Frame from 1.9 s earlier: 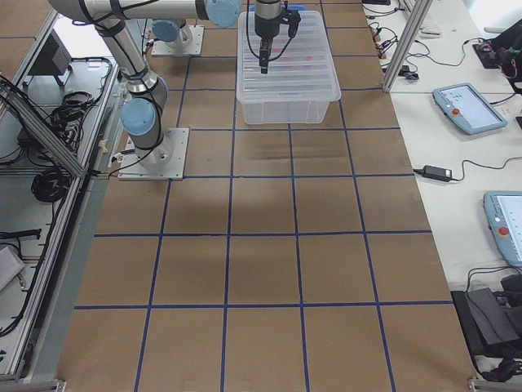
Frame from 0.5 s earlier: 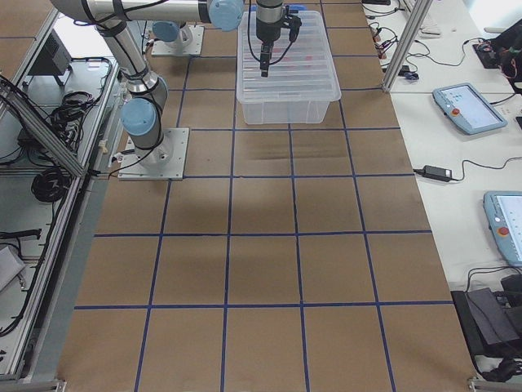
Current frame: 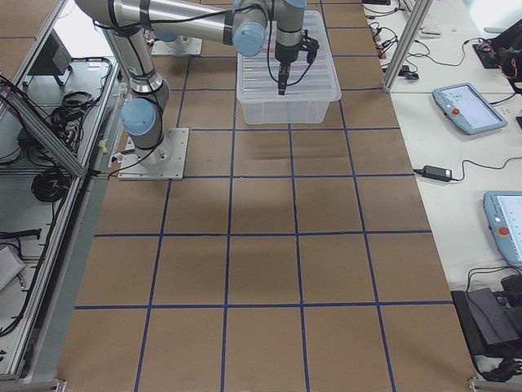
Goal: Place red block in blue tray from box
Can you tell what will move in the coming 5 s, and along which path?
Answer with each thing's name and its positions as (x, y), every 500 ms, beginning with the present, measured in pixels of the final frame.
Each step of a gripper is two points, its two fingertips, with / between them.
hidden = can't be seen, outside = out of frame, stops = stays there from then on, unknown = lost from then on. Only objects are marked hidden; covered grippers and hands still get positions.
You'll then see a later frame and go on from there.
clear plastic box lid: (285, 54) (285, 54) (285, 54) (285, 55) (285, 55) (285, 60) (286, 66) (287, 72) (287, 76) stops
right gripper (near arm): (281, 95)/(281, 91) (284, 108)/(284, 104) (286, 114)/(286, 110) (288, 117)/(288, 113) (289, 119)/(289, 116) (291, 125)/(291, 122) (293, 133)/(293, 129) (294, 140)/(294, 137) (296, 145)/(296, 141) (296, 146)/(296, 142) (286, 127)/(286, 124)

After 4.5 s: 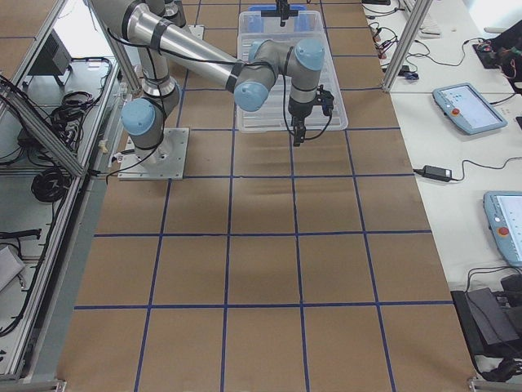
right gripper (near arm): (296, 146)/(296, 142) (285, 126)/(285, 122) (275, 106)/(275, 103) (271, 101)/(271, 98) (270, 100)/(270, 97) (269, 99)/(269, 96) (272, 101)/(272, 98) (274, 102)/(274, 99) stops
left gripper (far arm): (282, 26)/(282, 23) (282, 34)/(282, 30) (282, 41)/(282, 38) (282, 43)/(282, 40) (282, 44)/(282, 40) (282, 44)/(282, 41) (282, 44)/(282, 41) (282, 44)/(282, 41) (282, 44)/(282, 41) (282, 43)/(282, 39) (283, 36)/(283, 33)

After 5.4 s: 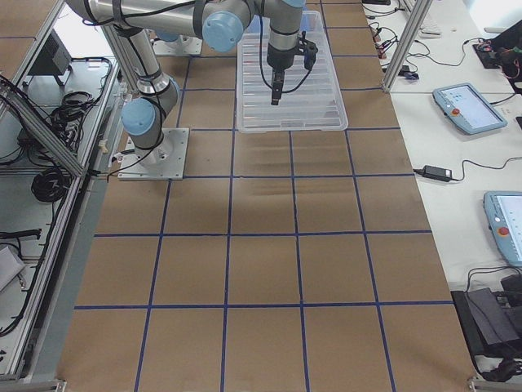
clear plastic box lid: (288, 78) (288, 78) (288, 78) (288, 78) (288, 78) (288, 77) (287, 75) (286, 69) (286, 62) (285, 55) (284, 54)
right gripper (near arm): (275, 105)/(275, 102) (284, 124)/(284, 121) (293, 142)/(293, 138) (296, 146)/(296, 142) (298, 150)/(298, 146) (301, 153)/(301, 149) (299, 150)/(299, 146) (298, 142)/(298, 138) (297, 133)/(297, 129) (297, 125)/(297, 121) (297, 116)/(297, 112)
left gripper (far arm): (283, 31)/(283, 28) (285, 17)/(285, 14) (286, 5)/(286, 2) (287, 7)/(287, 3) (287, 8)/(287, 5) (287, 10)/(287, 7) outside outside outside outside outside

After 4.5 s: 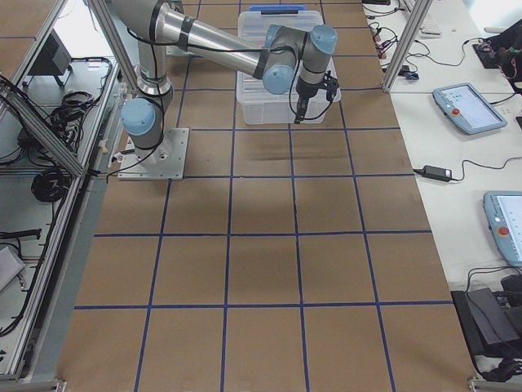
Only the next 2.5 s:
right gripper (near arm): (297, 124)/(297, 120) (297, 115)/(297, 111) (296, 106)/(296, 102) (293, 96)/(293, 92) (282, 83)/(282, 79) (272, 70)/(272, 67)

